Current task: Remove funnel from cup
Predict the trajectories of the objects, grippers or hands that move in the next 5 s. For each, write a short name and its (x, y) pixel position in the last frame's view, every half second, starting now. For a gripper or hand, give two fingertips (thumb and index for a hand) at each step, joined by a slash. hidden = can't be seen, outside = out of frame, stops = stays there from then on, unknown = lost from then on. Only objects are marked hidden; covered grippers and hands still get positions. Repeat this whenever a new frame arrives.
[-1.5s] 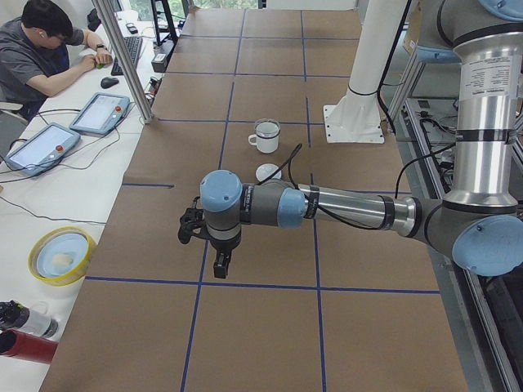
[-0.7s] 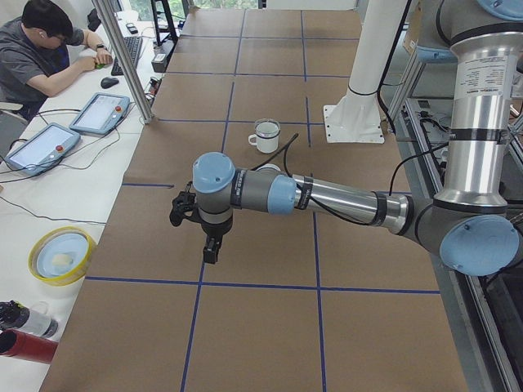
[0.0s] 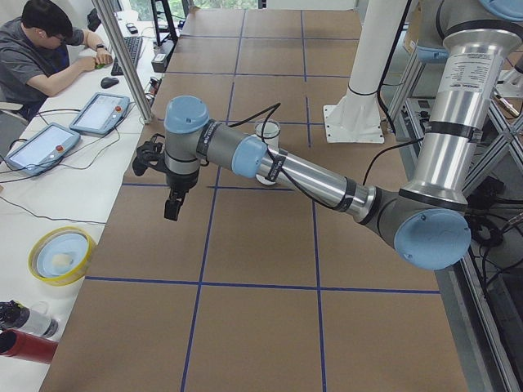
robot's left gripper: (173, 206)/(182, 181) (200, 165)/(203, 143) (228, 133)/(227, 115) (250, 121)/(245, 107) (260, 124)/(256, 113) (266, 125)/(263, 119) (269, 125)/(267, 120) stops

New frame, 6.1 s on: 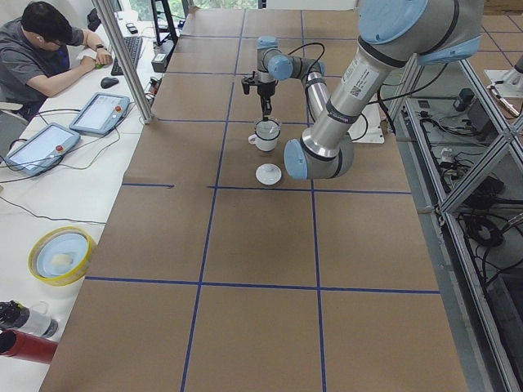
clear glass funnel: (267, 128) (267, 128) (267, 129) (267, 129) (264, 123) (253, 114) (234, 104) (216, 112) (201, 133) (185, 153) (177, 162)
robot's left gripper: (266, 123)/(266, 121) (266, 123)/(266, 121) (266, 125)/(265, 122) (266, 125)/(265, 122) (265, 120)/(265, 119) (252, 100)/(252, 99) (220, 91)/(219, 90) (179, 107)/(179, 106) (165, 139)/(164, 138) (170, 148)/(170, 147) (176, 153)/(169, 144)

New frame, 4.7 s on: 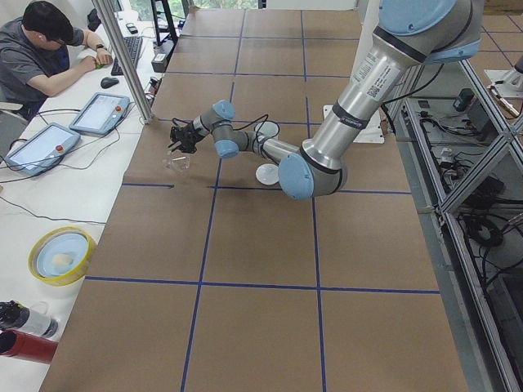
hand on the left: (92, 60)/(96, 64) (92, 60)/(96, 64) (92, 60)/(96, 64) (92, 60)/(96, 64) (92, 59)/(95, 63) (90, 58)/(93, 62) (88, 58)/(91, 62) (79, 55)/(83, 58) (66, 53)/(69, 51) (56, 51)/(60, 49) (47, 50)/(51, 47)
robot's left gripper: (172, 150)/(171, 149) (179, 147)/(170, 132) (195, 131)/(187, 111) (222, 128)/(217, 110) (257, 141)/(252, 126) (269, 161)/(264, 146) (268, 179)/(265, 163) (270, 179)/(267, 162) (272, 177)/(269, 162) (272, 174)/(271, 166) (272, 169)/(271, 164)

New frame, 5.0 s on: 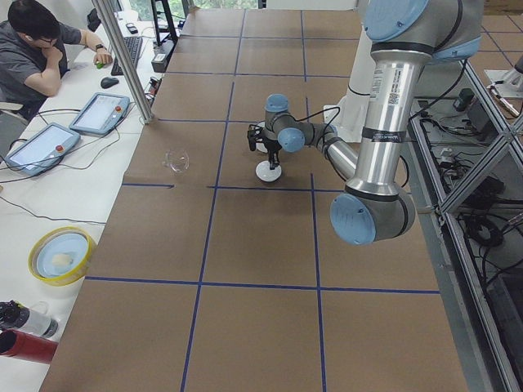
round white lid: (268, 171) (265, 151) (262, 125) (260, 120) (261, 122) (264, 124) (265, 125) stops
hand on the left: (47, 50)/(51, 47) (39, 45)/(44, 43) (40, 43)/(49, 37) (42, 44)/(52, 37) (43, 45)/(54, 38) stops
robot's left gripper: (272, 169)/(271, 163) (270, 152)/(269, 146) (267, 118)/(265, 114) (263, 117)/(260, 113) (265, 119)/(263, 115) (270, 123)/(268, 119) (270, 124)/(268, 120) (270, 125)/(268, 120) (270, 125)/(268, 121) (270, 126)/(267, 118) (260, 121)/(257, 106)

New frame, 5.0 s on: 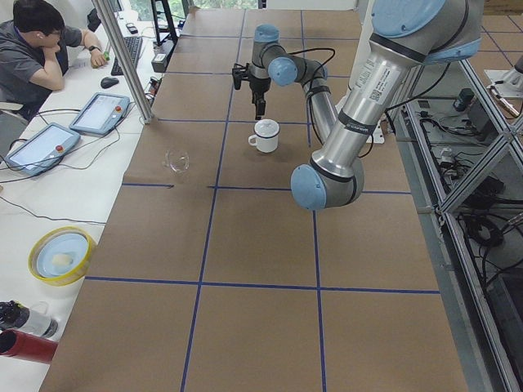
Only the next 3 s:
robot's left gripper: (259, 121)/(256, 106) (222, 157)/(227, 138) (211, 259)/(218, 232) (223, 289)/(227, 259) (220, 287)/(226, 257) (219, 291)/(225, 261) (218, 291)/(225, 262)

